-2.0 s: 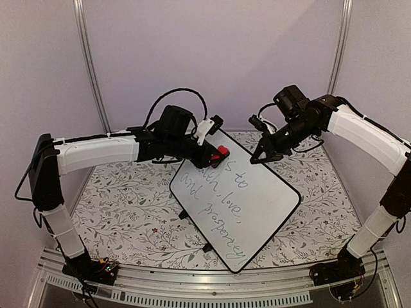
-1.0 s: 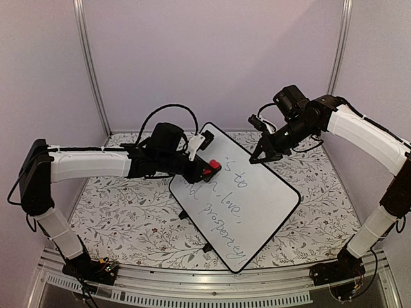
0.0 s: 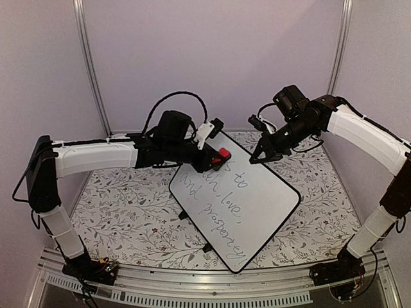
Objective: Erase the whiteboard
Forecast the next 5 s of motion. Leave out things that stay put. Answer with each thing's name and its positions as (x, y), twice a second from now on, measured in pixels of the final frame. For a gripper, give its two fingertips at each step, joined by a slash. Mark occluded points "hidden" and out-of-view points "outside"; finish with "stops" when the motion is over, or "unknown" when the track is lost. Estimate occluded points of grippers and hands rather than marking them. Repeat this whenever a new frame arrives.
red and black eraser: (221, 159) (223, 157) (219, 167) (215, 173) (212, 177) (219, 173) (221, 170) (223, 168) (223, 170) (216, 178) (218, 176)
robot's left gripper: (220, 157)/(224, 161) (222, 156)/(226, 159) (218, 165)/(222, 168) (214, 171)/(217, 175) (211, 175)/(215, 179) (219, 171)/(222, 174) (225, 163)/(229, 167) (226, 161)/(230, 165) (221, 168)/(225, 172) (215, 178)/(218, 182) (217, 175)/(221, 179)

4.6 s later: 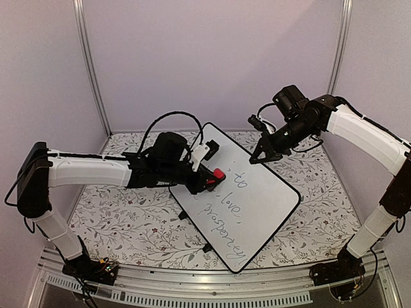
red and black eraser: (215, 180) (219, 175) (223, 171) (226, 167) (226, 167) (221, 174) (217, 180) (218, 179) (224, 177) (227, 177) (222, 187)
robot's left gripper: (215, 178)/(218, 181) (218, 174)/(222, 177) (222, 168)/(226, 172) (227, 162)/(230, 165) (226, 163)/(230, 166) (220, 173)/(224, 177) (216, 178)/(220, 182) (219, 177)/(223, 181) (224, 175)/(227, 179) (226, 175)/(230, 179) (220, 185)/(224, 190)

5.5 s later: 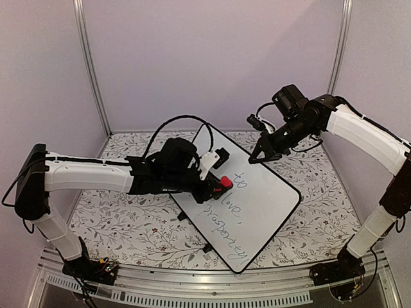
red and black eraser: (222, 187) (225, 184) (227, 180) (230, 177) (232, 174) (235, 171) (236, 168) (227, 178) (220, 185) stops
robot's left gripper: (222, 185)/(225, 189) (224, 181)/(228, 185) (228, 175)/(232, 180) (228, 175)/(232, 180) (231, 171)/(235, 175) (234, 168)/(238, 172) (236, 165)/(240, 169) (231, 169)/(235, 173) (218, 183)/(222, 187) stops

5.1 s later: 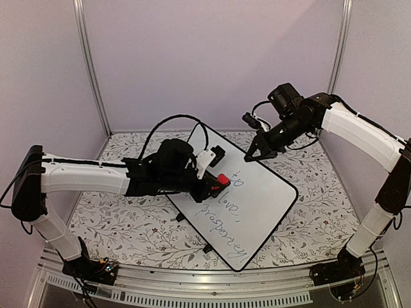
red and black eraser: (220, 185) (220, 185) (219, 185) (219, 184) (218, 184) (218, 184) (218, 183) (218, 182) (219, 180) (222, 176) (223, 173)
robot's left gripper: (219, 183)/(223, 187) (219, 183)/(222, 187) (218, 182)/(222, 186) (218, 182)/(222, 186) (217, 181)/(222, 185) (217, 181)/(221, 185) (217, 181)/(221, 185) (216, 180)/(220, 185) (217, 177)/(222, 181) (220, 173)/(225, 177) (223, 169)/(227, 173)

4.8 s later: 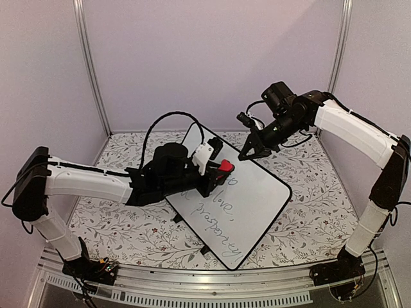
red and black eraser: (223, 173) (223, 173) (222, 173) (221, 174) (216, 171) (211, 167) (214, 170) (220, 175) (219, 172) (204, 155) (201, 163)
robot's left gripper: (223, 169)/(227, 173) (218, 176)/(223, 179) (213, 181)/(217, 184) (220, 169)/(225, 173) (222, 166)/(227, 170) (209, 157)/(214, 160) (215, 168)/(220, 172) (221, 172)/(225, 176) (220, 170)/(225, 174) (201, 146)/(206, 150) (199, 162)/(203, 166)

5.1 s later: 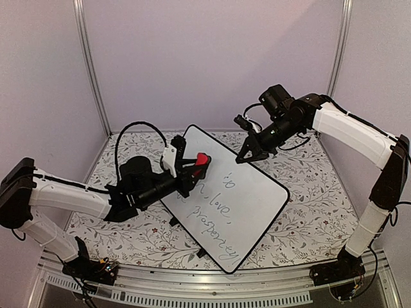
red and black eraser: (201, 166) (216, 167) (219, 167) (224, 174) (223, 174) (226, 167) (227, 165) (224, 170) (219, 176) (211, 172) (213, 172)
robot's left gripper: (201, 162)/(206, 166) (216, 162)/(221, 165) (219, 163)/(224, 166) (225, 171)/(230, 175) (222, 171)/(227, 174) (226, 162)/(232, 165) (228, 161)/(234, 164) (224, 166)/(230, 169) (220, 173)/(225, 176) (212, 160)/(218, 162) (214, 172)/(220, 176)

